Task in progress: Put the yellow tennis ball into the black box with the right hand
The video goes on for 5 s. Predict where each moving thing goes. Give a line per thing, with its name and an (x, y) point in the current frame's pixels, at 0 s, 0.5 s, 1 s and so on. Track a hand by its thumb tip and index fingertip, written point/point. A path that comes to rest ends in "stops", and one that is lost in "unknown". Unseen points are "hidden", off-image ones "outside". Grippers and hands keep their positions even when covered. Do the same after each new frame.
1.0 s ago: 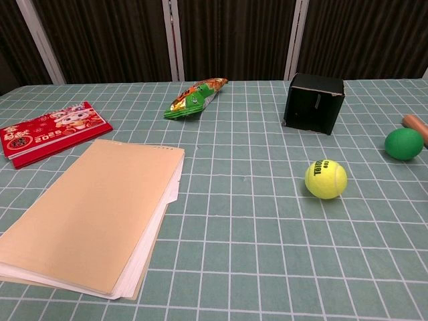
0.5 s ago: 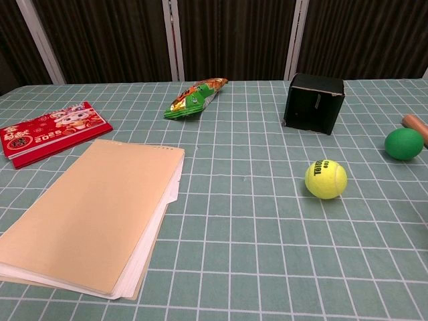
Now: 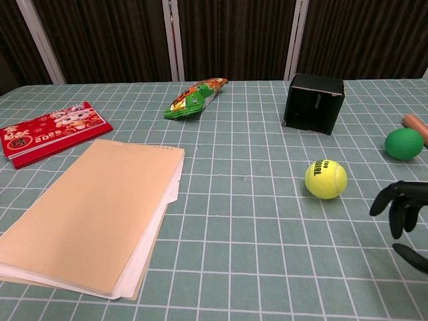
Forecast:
yellow tennis ball: (326, 179) (326, 179) (326, 179) (326, 179) (322, 171) (325, 165) (331, 160) (332, 158) (330, 156) (326, 150) (320, 142)
black and silver robot hand: (393, 246)/(371, 214) (346, 253)/(327, 225) (326, 237)/(308, 208) (332, 235)/(312, 205) (332, 223)/(309, 170) (327, 211)/(308, 155) (331, 211)/(309, 160) (345, 209)/(320, 161) (350, 202)/(325, 154) (345, 194)/(321, 148) (340, 185)/(318, 141)

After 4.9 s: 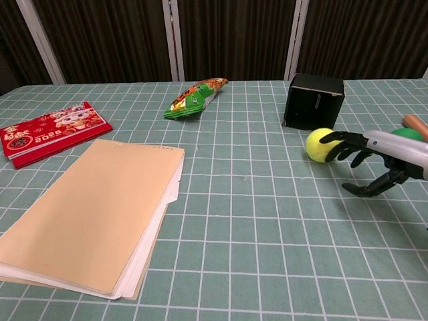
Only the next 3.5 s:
yellow tennis ball: (323, 145) (308, 128) (300, 121) (299, 120) (300, 119) (304, 111) (306, 108) (306, 108)
black and silver robot hand: (342, 185)/(320, 141) (332, 186)/(311, 143) (310, 172)/(290, 132) (301, 157)/(283, 120) (299, 151)/(283, 118) (299, 149)/(283, 115) (304, 151)/(287, 115) (313, 160)/(291, 119)

